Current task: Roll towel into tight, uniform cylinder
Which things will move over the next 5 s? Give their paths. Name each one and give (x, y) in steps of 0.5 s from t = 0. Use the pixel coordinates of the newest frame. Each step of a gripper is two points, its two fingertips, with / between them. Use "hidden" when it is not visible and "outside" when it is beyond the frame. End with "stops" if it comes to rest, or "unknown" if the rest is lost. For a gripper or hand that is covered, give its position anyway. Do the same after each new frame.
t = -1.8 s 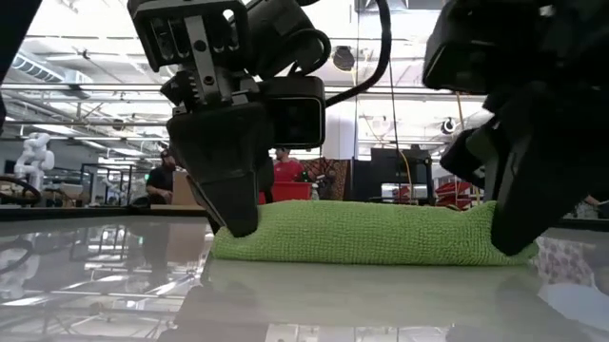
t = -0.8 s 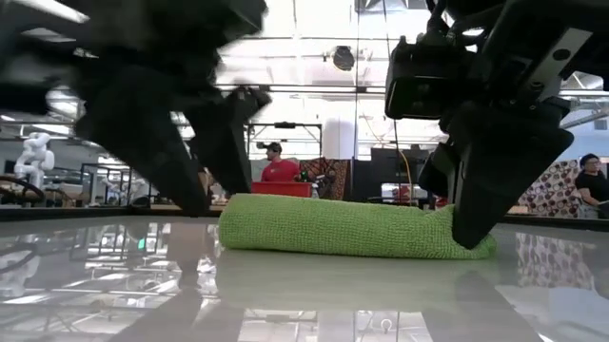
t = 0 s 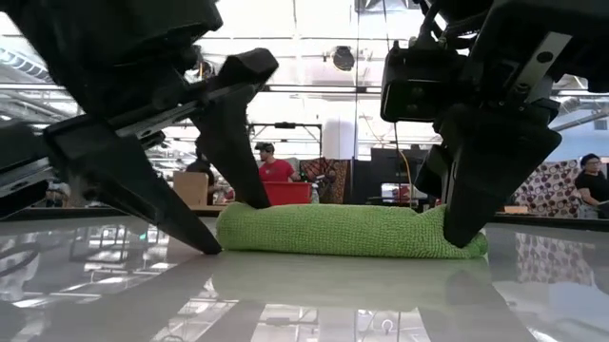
green towel: (350, 230) (364, 224) (377, 224) (381, 225) (377, 223) (373, 218) (354, 219) (374, 220) (377, 222) (380, 224) (383, 225)
robot's left gripper: (271, 215)/(224, 256) (256, 266)/(240, 277) (258, 269)/(255, 270) (281, 241)/(279, 240) (287, 224)/(285, 221) (299, 193)/(297, 190) (282, 193)/(280, 190) (254, 214)/(251, 211) (257, 229)/(248, 214) (293, 203)/(278, 192) (275, 156)/(246, 182)
robot's right gripper: (453, 243)/(452, 244) (449, 216)/(445, 220) (521, 169)/(499, 180) (560, 187)/(496, 160) (502, 228)/(459, 185) (480, 249)/(448, 216) (448, 251)/(437, 239) (499, 231)/(498, 231) (509, 252)/(508, 253) (509, 259)/(508, 260) (502, 253)/(502, 254)

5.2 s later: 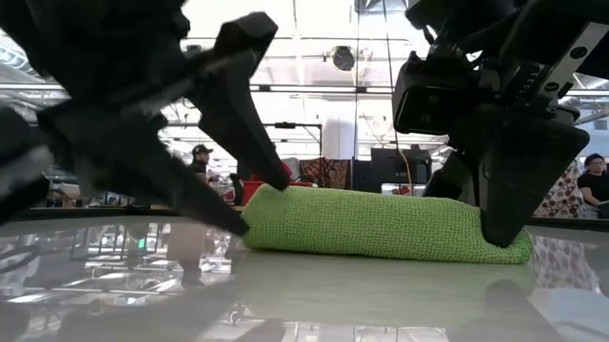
green towel: (384, 225) (388, 229) (392, 227) (410, 221) (411, 217) (405, 216) (413, 219) (424, 220) (427, 221) (430, 220) (432, 217)
robot's left gripper: (288, 178)/(248, 223) (308, 215)/(276, 253) (273, 267)/(270, 269) (287, 234)/(285, 232) (308, 215)/(307, 213) (315, 195)/(314, 192) (315, 203)/(312, 191) (334, 180)/(317, 165) (326, 177)/(290, 219) (333, 213)/(301, 249) (314, 249)/(312, 251)
robot's right gripper: (501, 249)/(500, 250) (498, 247)/(498, 247) (490, 225)/(484, 230) (560, 118)/(489, 136) (564, 182)/(479, 147) (515, 248)/(480, 222) (514, 257)/(510, 256) (548, 252)/(544, 252) (542, 250)/(539, 251) (543, 248)/(540, 249) (542, 242)/(538, 242)

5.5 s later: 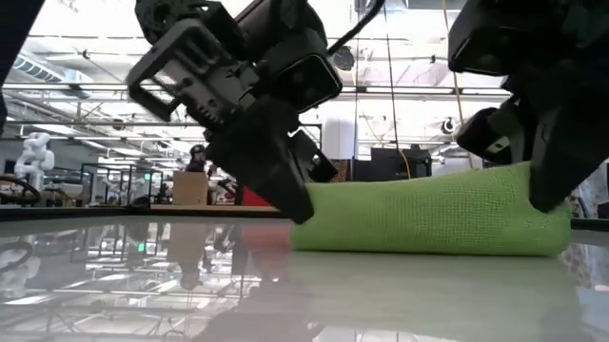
green towel: (434, 214) (429, 215) (439, 219) (435, 220) (419, 220) (400, 219) (415, 219) stops
robot's left gripper: (300, 220)/(298, 220) (308, 207)/(307, 206) (316, 252)/(316, 251) (309, 252)/(308, 250) (299, 242)/(298, 238) (300, 208)/(282, 194) (322, 148)/(278, 167) (331, 203)/(282, 264) (307, 248)/(304, 252) (307, 254)/(305, 254) (313, 244)/(311, 242)
robot's right gripper: (547, 206)/(543, 207) outside/(567, 236) outside/(546, 160) (537, 246)/(491, 196) (495, 269)/(475, 246) (497, 257)/(493, 255) (510, 241)/(507, 242) (495, 214)/(493, 216) (497, 210)/(493, 214) (498, 138)/(462, 170) (545, 161)/(481, 153)

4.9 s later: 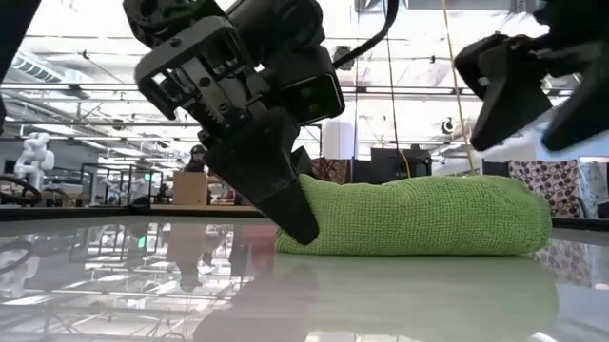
green towel: (415, 217) (410, 217) (406, 217) (402, 217) (421, 212) (418, 214) (424, 216) (435, 211) (428, 205) (414, 210) (407, 213)
robot's left gripper: (311, 246)/(309, 244) (310, 231)/(308, 228) (302, 230)/(300, 226) (298, 226)/(281, 209) (302, 134)/(266, 152) (320, 176)/(272, 243) (317, 225)/(302, 247) (304, 259)/(302, 259) (307, 215)/(306, 212) (313, 209)/(313, 207) (314, 207)/(314, 205)
robot's right gripper: (542, 139)/(478, 143) (519, 243)/(471, 207) (466, 248)/(442, 226) (515, 259)/(512, 258) (526, 229)/(525, 230) (510, 215)/(509, 215) (512, 210)/(510, 211) (551, 186)/(510, 207) (584, 134)/(508, 136) (542, 212)/(474, 171) (484, 243)/(457, 215)

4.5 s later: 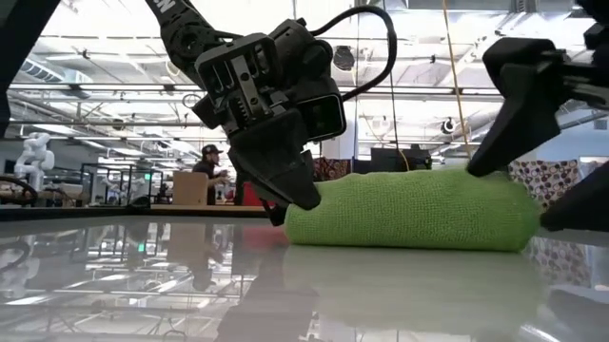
green towel: (414, 210) (407, 213) (419, 214) (449, 212) (443, 216) (459, 219) (466, 219) (471, 222) (475, 224) (480, 226) (418, 222)
robot's left gripper: (313, 209)/(313, 207) (314, 207)/(314, 205) (367, 177)/(362, 149) (372, 83)/(347, 77) (362, 176)/(331, 208) (366, 196)/(333, 236) (347, 229)/(344, 231) (337, 220)/(335, 219) (355, 229)/(353, 227) (385, 227)/(374, 219) (337, 191)/(322, 183)
robot's right gripper: (542, 212)/(474, 171) (484, 243)/(457, 215) (514, 251)/(510, 249) (532, 236)/(529, 236) (532, 232)/(529, 233) (537, 222)/(533, 223) (556, 206)/(531, 217) outside/(540, 112) (586, 189)/(518, 178) (607, 268)/(552, 250) (505, 262)/(489, 251)

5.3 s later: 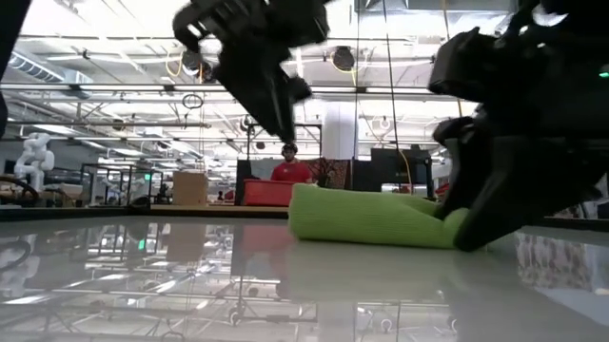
green towel: (384, 218) (339, 213) (328, 212) stops
robot's left gripper: (292, 143)/(277, 135) (216, 9)/outside (148, 0)/outside (133, 68)/(114, 59) (147, 134)/(141, 129) (153, 139)/(149, 135) stops
robot's right gripper: (473, 268)/(452, 252) (404, 232)/(388, 221) (398, 80)/(380, 92) (494, 9)/(467, 30) (550, 103)/(517, 118) (547, 97)/(514, 110) stops

